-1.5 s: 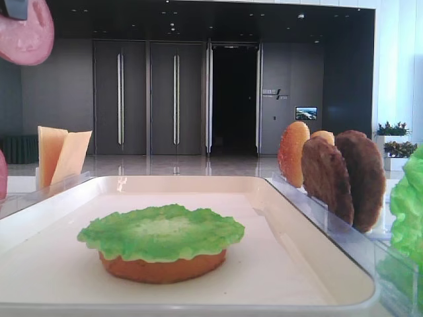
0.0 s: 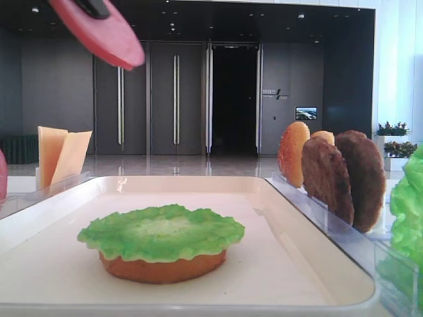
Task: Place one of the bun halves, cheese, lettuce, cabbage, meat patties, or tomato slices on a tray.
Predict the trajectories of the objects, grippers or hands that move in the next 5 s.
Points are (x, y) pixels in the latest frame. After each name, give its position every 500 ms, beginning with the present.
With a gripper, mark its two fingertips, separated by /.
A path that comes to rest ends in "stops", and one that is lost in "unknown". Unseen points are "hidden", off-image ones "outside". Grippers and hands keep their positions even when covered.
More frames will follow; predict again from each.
red tomato slice: (96, 28) (164, 83) (156, 123) (163, 142) (173, 158) (181, 188) (171, 193) (156, 211) (150, 223) stops
robot's left gripper: (97, 31)/(102, 26) (173, 95)/(178, 91) (164, 142)/(169, 137) (191, 169)/(195, 164) (192, 175)/(196, 170) (180, 188)/(202, 163) (172, 199)/(203, 162) (123, 218)/(173, 164) (60, 155)/(110, 103) outside outside

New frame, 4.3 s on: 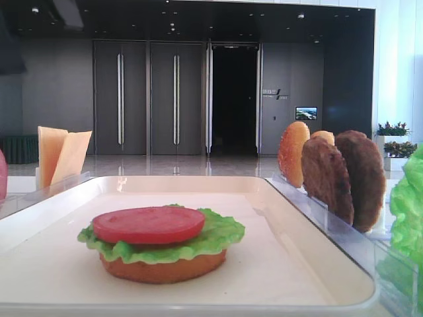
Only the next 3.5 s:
robot's left gripper: (18, 79)/(67, 39) outside outside stops

